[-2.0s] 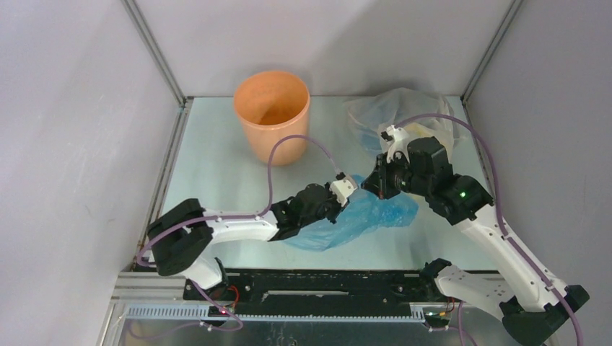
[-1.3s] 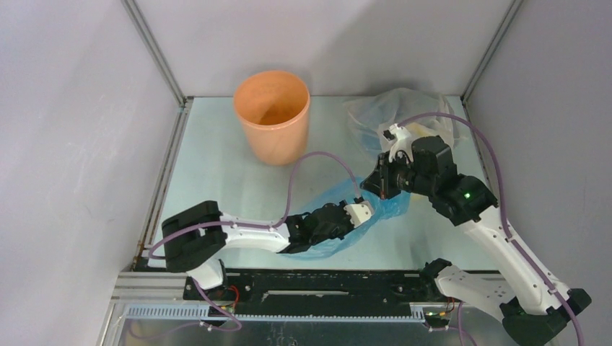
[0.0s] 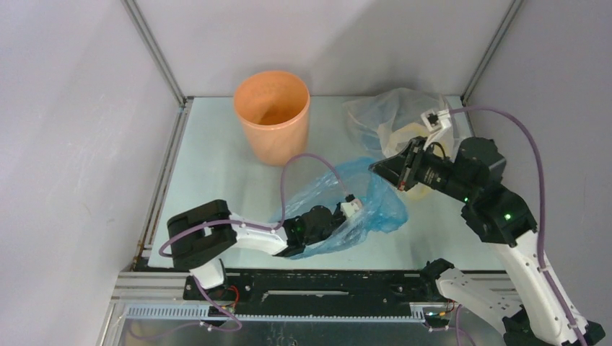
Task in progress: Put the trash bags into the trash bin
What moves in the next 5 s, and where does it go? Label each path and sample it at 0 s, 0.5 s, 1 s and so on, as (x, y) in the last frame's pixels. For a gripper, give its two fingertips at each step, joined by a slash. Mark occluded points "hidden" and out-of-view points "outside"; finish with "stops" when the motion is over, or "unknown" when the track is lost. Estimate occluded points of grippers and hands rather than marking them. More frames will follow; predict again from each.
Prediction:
blue plastic trash bag: (344, 207) (347, 201) (352, 193) (350, 191) (347, 200) (344, 205) (343, 206) (343, 206) (331, 181) (302, 111) (280, 77)
robot's left gripper: (367, 221)/(367, 221) (346, 227)/(346, 227) (325, 234)/(325, 234) (317, 234)/(317, 235) (338, 200)/(342, 205) (284, 181)/(310, 194) (274, 224)/(294, 228) (287, 230)/(302, 228) (280, 183)/(280, 183) (255, 92)/(255, 92) (215, 43)/(215, 43)
robot's right gripper: (370, 165)/(370, 165) (383, 152)/(383, 152) (395, 145)/(395, 145) (402, 142)/(402, 142) (391, 156)/(391, 156) (386, 160)/(386, 160) (385, 162)/(385, 162) (386, 163)/(386, 163) (380, 154)/(380, 154) (360, 81)/(360, 81) (332, 31)/(332, 31)

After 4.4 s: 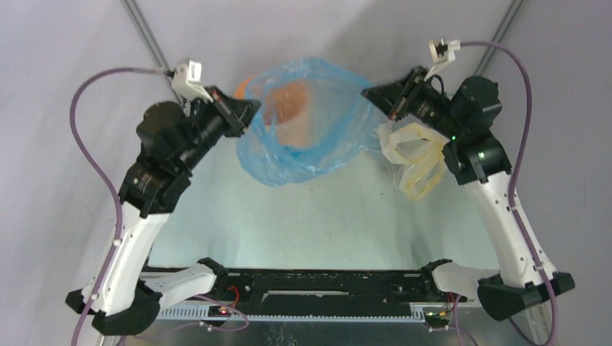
blue plastic trash bag: (306, 120) (282, 77) (279, 74) (293, 63) (267, 68) (269, 77) (271, 89) (270, 101) stops
robot's left gripper: (258, 101)/(258, 101) (213, 44)/(213, 44) (241, 58)/(241, 58) (247, 30)/(247, 30) (213, 46)/(213, 46) (218, 65)/(218, 65) (226, 82)/(226, 82) (220, 109)/(220, 109) (223, 127)/(223, 127) (225, 111)/(225, 111) (237, 100)/(238, 98)
robot's right gripper: (363, 91)/(363, 91) (335, 30)/(335, 30) (329, 36)/(329, 36) (346, 20)/(346, 20) (304, 30)/(304, 30) (309, 43)/(309, 43) (314, 70)/(314, 70) (319, 101)/(319, 101) (323, 102)/(323, 102) (318, 84)/(319, 85) (309, 90)/(314, 91)

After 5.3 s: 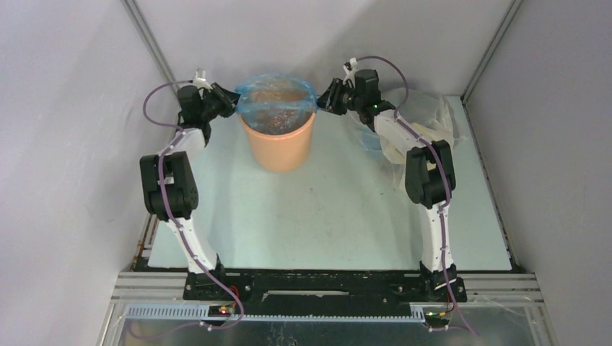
blue plastic trash bag: (276, 103) (295, 141) (297, 151) (298, 160) (300, 163) (299, 165) stops
orange trash bin: (278, 125) (295, 163) (298, 167) stops
robot's left gripper: (249, 98)/(250, 97) (275, 126)/(275, 125) (255, 125)/(255, 125) (238, 149)/(238, 149) (243, 175)/(243, 175) (242, 184)/(242, 184) (234, 166)/(237, 164) (225, 170)/(238, 164) (209, 180)/(229, 171) (229, 181)/(243, 179) (244, 185)/(258, 182)
robot's right gripper: (312, 105)/(317, 107) (328, 125)/(333, 127) (347, 131)/(348, 131) (361, 142)/(361, 142) (362, 162)/(362, 162) (361, 163)/(362, 163) (352, 150)/(370, 148) (351, 166)/(372, 161) (348, 176)/(366, 172) (344, 175)/(364, 170) (350, 172)/(373, 157)

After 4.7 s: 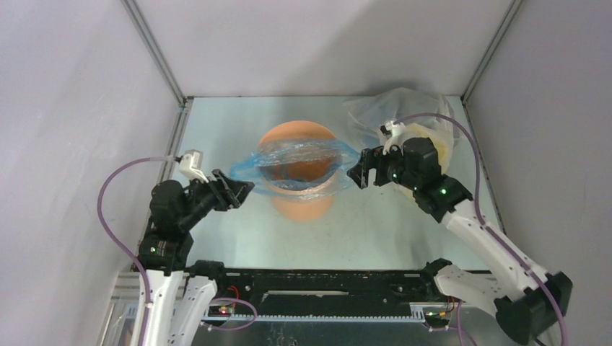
blue plastic trash bag: (297, 169) (298, 169) (298, 170) (302, 171) (303, 170) (302, 170) (301, 166) (301, 158) stops
robot's left gripper: (238, 183)/(252, 182) (245, 182)/(260, 178) (249, 176)/(263, 170) (251, 170)/(260, 166) (254, 167)/(262, 165) (254, 168)/(262, 165) (254, 168)/(263, 165) (254, 168)/(263, 165) (254, 168)/(263, 165) (254, 169)/(264, 166) (242, 165)/(260, 159)
robot's right gripper: (348, 172)/(369, 164) (336, 177)/(357, 158) (297, 164)/(310, 139) (297, 147)/(301, 136) (297, 143)/(308, 121) (292, 158)/(301, 132) (291, 129)/(295, 122) (291, 117)/(294, 113) (299, 111)/(301, 109) (304, 124)/(308, 122) (306, 117)/(321, 110)

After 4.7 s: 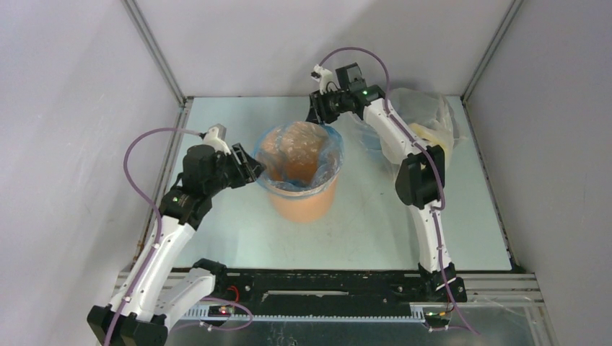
robot's left gripper: (252, 169)/(264, 165) (238, 156)/(249, 151) (245, 152)/(253, 149) (243, 151)/(250, 148) (244, 153)/(252, 150) (250, 151)/(250, 151) (251, 159)/(251, 159) (255, 169)/(255, 169) (249, 165)/(249, 165) stops
robot's right gripper: (306, 125)/(312, 122) (311, 107)/(329, 98) (318, 127)/(331, 119) (329, 140)/(337, 135) (333, 141)/(340, 137) (339, 137)/(340, 137) (348, 141)/(349, 140) (345, 160)/(355, 158) (357, 151)/(375, 147) (345, 162)/(360, 163) (349, 173)/(359, 175)

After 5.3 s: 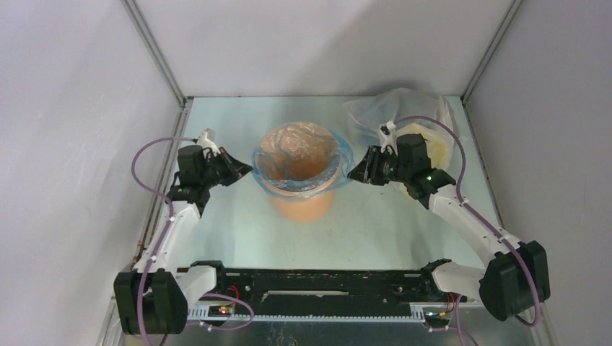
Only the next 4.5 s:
robot's left gripper: (251, 167)/(251, 167) (251, 166)/(251, 166) (250, 168)/(250, 168) (242, 170)/(248, 166) (254, 182)/(259, 177) (257, 181)/(261, 175) (254, 182)/(260, 176) (241, 177)/(251, 170) (238, 165)/(249, 159) (241, 161)/(250, 155)
robot's right gripper: (349, 175)/(356, 175) (347, 172)/(347, 172) (344, 177)/(345, 177) (344, 174)/(353, 174) (342, 179)/(351, 179) (338, 178)/(341, 178) (341, 177)/(351, 179) (354, 146)/(354, 146) (304, 148)/(304, 148) (309, 169)/(309, 169)

